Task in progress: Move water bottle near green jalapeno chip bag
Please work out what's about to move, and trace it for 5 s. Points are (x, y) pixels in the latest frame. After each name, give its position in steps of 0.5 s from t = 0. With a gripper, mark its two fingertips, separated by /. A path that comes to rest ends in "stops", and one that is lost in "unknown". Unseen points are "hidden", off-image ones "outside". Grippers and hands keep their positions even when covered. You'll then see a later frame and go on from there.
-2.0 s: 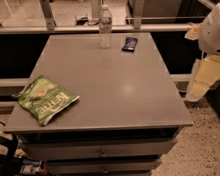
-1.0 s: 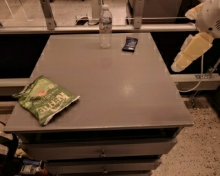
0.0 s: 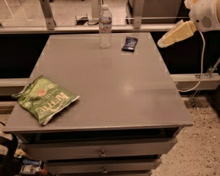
yellow-fingered robot gripper: (160, 44)/(185, 3) (157, 40)/(182, 1) (145, 37)/(170, 2) (130, 34)/(153, 4) (114, 34)/(134, 8) (106, 35)/(126, 13) (102, 38)/(123, 20) (101, 36)/(121, 17) (98, 34)/(118, 16) (98, 32)/(111, 19) (99, 30)/(105, 22)

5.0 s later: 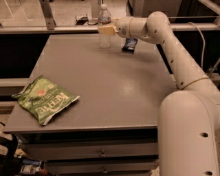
clear plastic water bottle: (104, 27) (104, 27) (103, 27) (101, 25) (99, 23) (95, 27) (88, 39) (83, 50) (80, 69) (81, 77) (83, 81)
yellow-fingered robot gripper: (99, 30)/(105, 22) (98, 30)/(104, 22) (98, 30)/(104, 22) (95, 29)/(101, 20) (93, 27)/(99, 18) (89, 32)/(95, 21) (82, 44)/(88, 32) (77, 57)/(83, 42) (74, 77)/(80, 61) (75, 85)/(81, 69) (76, 90)/(83, 73)

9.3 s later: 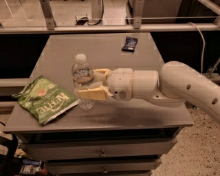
clear plastic water bottle: (84, 82) (86, 82) (88, 82) (88, 83) (87, 83) (87, 83) (85, 84) (82, 85) (82, 85) (80, 85) (80, 85)
yellow-fingered robot gripper: (75, 92)/(84, 74) (74, 93)/(84, 73) (73, 93)/(85, 73) (72, 93)/(85, 74) (72, 91)/(84, 74) (72, 91)/(84, 75) (70, 92)/(82, 76) (68, 92)/(79, 76) (68, 92)/(79, 76) (65, 96)/(78, 75) (64, 105)/(78, 71)

